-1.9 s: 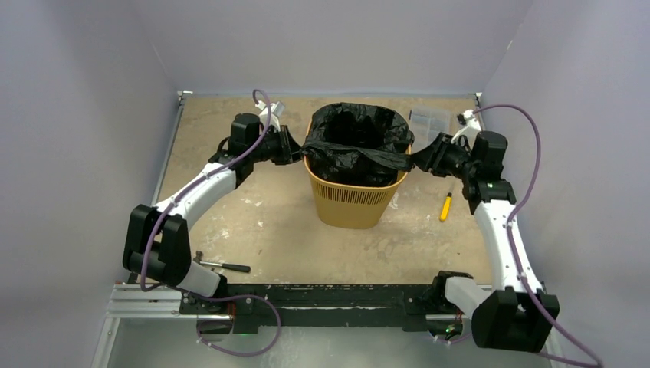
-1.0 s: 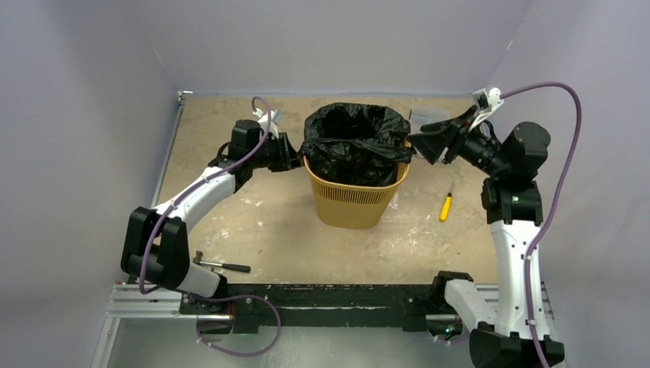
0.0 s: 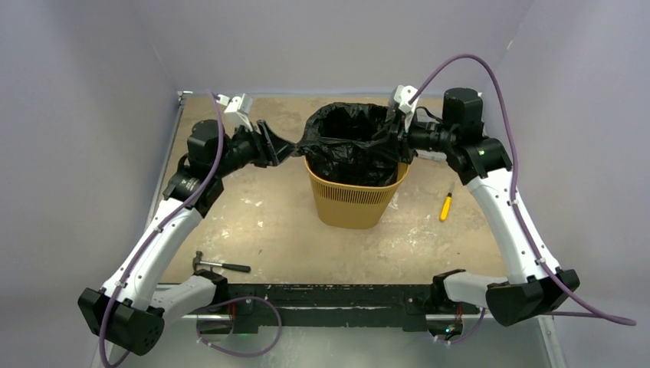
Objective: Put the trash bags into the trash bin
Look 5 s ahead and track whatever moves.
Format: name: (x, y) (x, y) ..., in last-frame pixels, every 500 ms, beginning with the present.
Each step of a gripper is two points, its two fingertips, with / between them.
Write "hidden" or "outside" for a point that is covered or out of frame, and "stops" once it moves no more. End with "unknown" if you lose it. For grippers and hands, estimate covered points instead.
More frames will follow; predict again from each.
black trash bag: (354, 145) (354, 145) (364, 137) (373, 130) (380, 126) (384, 124) (384, 124) (386, 123) (392, 121) (398, 120) (400, 120)
yellow trash bin: (356, 167) (356, 167) (365, 160) (372, 153) (379, 151) (382, 149) (382, 149) (382, 149) (385, 147) stops
robot's left gripper: (286, 145)/(297, 145) (310, 170)/(320, 171) (318, 173)/(324, 173) (327, 144)/(331, 144) (314, 133)/(318, 133) (334, 144)/(339, 145) (345, 152)/(351, 154) (348, 152)/(354, 154) (351, 148)/(358, 149) stops
robot's right gripper: (369, 145)/(372, 137) (367, 152)/(368, 147) (369, 156)/(369, 156) (373, 155)/(379, 143) (375, 119)/(389, 109) (383, 127)/(396, 119) (384, 128)/(394, 122) (387, 132)/(390, 130) (385, 156)/(385, 156) (381, 157)/(381, 157) (378, 166)/(378, 166)

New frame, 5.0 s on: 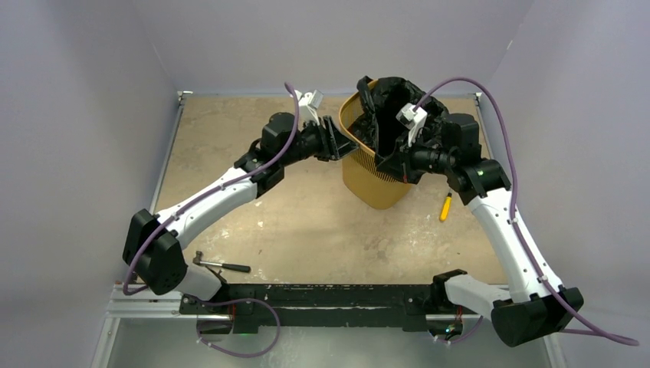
black trash bag: (400, 120) (400, 120) (400, 120) (398, 120) (393, 119) (389, 120) (388, 121) (387, 123) stops
robot's left gripper: (351, 144)/(358, 145) (374, 117)/(381, 118) (371, 131)/(380, 132) (372, 131)/(374, 131) (353, 119)/(354, 119) (341, 115)/(342, 115) (334, 116)/(335, 116) (332, 119)/(332, 119) (334, 124)/(335, 124) (327, 124)/(336, 123) (316, 101)/(333, 102)
robot's right gripper: (378, 166)/(378, 166) (377, 163)/(377, 163) (377, 163)/(377, 163) (377, 164)/(377, 164) (376, 160)/(376, 160) (368, 169)/(373, 161) (368, 168)/(375, 156) (375, 155)/(385, 141) (378, 150)/(390, 137) (382, 147)/(396, 135) (388, 145)/(403, 135)

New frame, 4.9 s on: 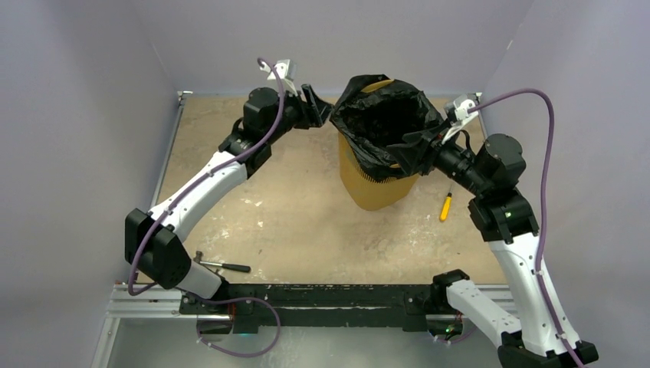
robot's left gripper: (316, 106)/(332, 106) (334, 86)/(350, 92) (340, 95)/(353, 106) (341, 91)/(348, 96) (334, 91)/(336, 92) (329, 111)/(330, 112) (327, 118)/(328, 118) stops
robot's right gripper: (388, 145)/(403, 135) (388, 146)/(402, 137) (387, 146)/(401, 136) (384, 148)/(399, 139) (383, 148)/(397, 139) (384, 146)/(399, 138) (383, 166)/(394, 156) (387, 179)/(392, 183) (388, 167)/(389, 175) (387, 171)/(389, 180) (387, 170)/(387, 170)

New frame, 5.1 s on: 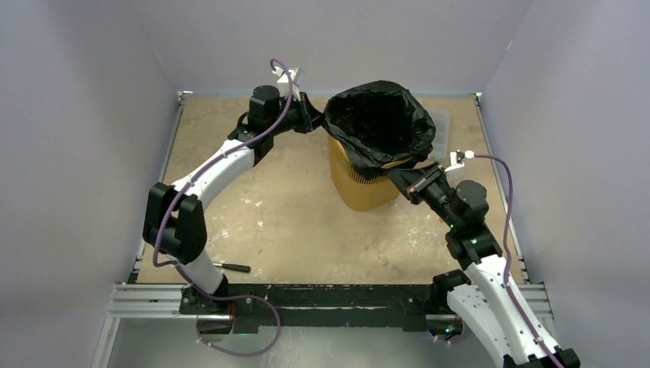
black trash bag: (379, 128) (379, 129) (377, 132) (373, 134) (368, 132) (368, 130) (368, 130) (367, 130) (366, 136) (364, 145) (358, 155)
yellow trash bin: (375, 148) (375, 148) (373, 149) (369, 150) (366, 147) (365, 144) (365, 144) (365, 144) (364, 150) (363, 160) (358, 168)
robot's left gripper: (327, 118)/(328, 118) (326, 118)/(327, 118) (325, 124)/(325, 124) (321, 141)/(322, 141) (312, 156)/(319, 157) (287, 150)/(302, 151) (292, 96)/(311, 99) (322, 98)/(336, 106) (326, 112)/(336, 118) (322, 138)/(332, 142) (302, 153)/(319, 160)
robot's right gripper: (387, 170)/(387, 170) (383, 177)/(383, 177) (384, 186)/(384, 186) (387, 189)/(387, 189) (392, 179)/(392, 179) (397, 175)/(402, 175) (414, 165)/(433, 173) (403, 122)/(426, 132) (395, 123)/(417, 129) (396, 126)/(410, 125) (381, 130)/(393, 124)

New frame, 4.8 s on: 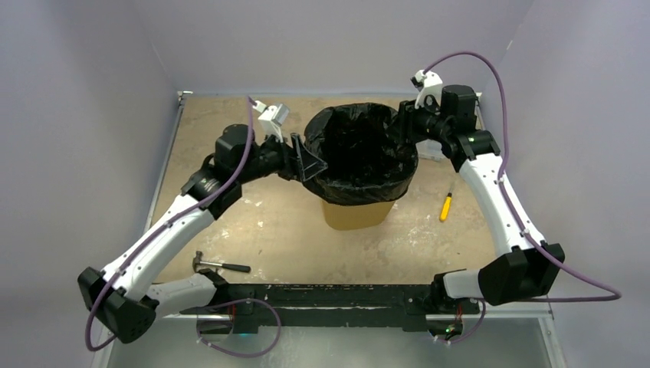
robot's left gripper: (312, 159)/(326, 164) (274, 147)/(294, 148) (285, 162)/(301, 161) (298, 160)/(301, 160) (301, 172)/(302, 172) (302, 175)/(303, 175) (305, 179)/(306, 179) (303, 185)/(307, 185) (299, 184)/(307, 184) (306, 188)/(310, 188) (303, 188)/(309, 188)
robot's right gripper: (387, 129)/(399, 126) (378, 129)/(394, 121) (379, 124)/(398, 117) (421, 117)/(445, 121) (406, 150)/(422, 157) (399, 158)/(409, 163) (396, 164)/(397, 164) (400, 161)/(406, 164) (398, 164)/(404, 168) (391, 175)/(396, 179) (402, 157)/(411, 162)

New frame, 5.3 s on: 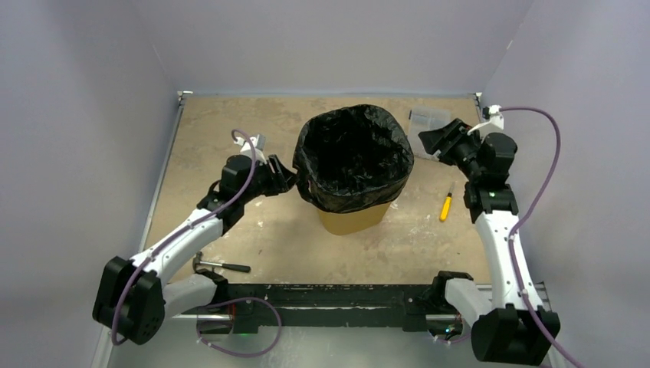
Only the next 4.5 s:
robot's left gripper: (287, 179)/(298, 177) (280, 152)/(292, 151) (298, 154)/(305, 154) (297, 153)/(305, 154) (299, 155)/(307, 155) (299, 156)/(307, 156) (299, 156)/(307, 157) (293, 155)/(302, 155) (288, 118)/(301, 122) (371, 137)/(380, 144)
robot's right gripper: (421, 133)/(435, 139) (399, 121)/(408, 119) (364, 132)/(370, 129) (332, 147)/(338, 143) (328, 171)/(334, 165) (331, 187)/(338, 181) (333, 192)/(341, 184) (328, 170)/(338, 161) (341, 132)/(363, 119) (413, 119)/(439, 125)

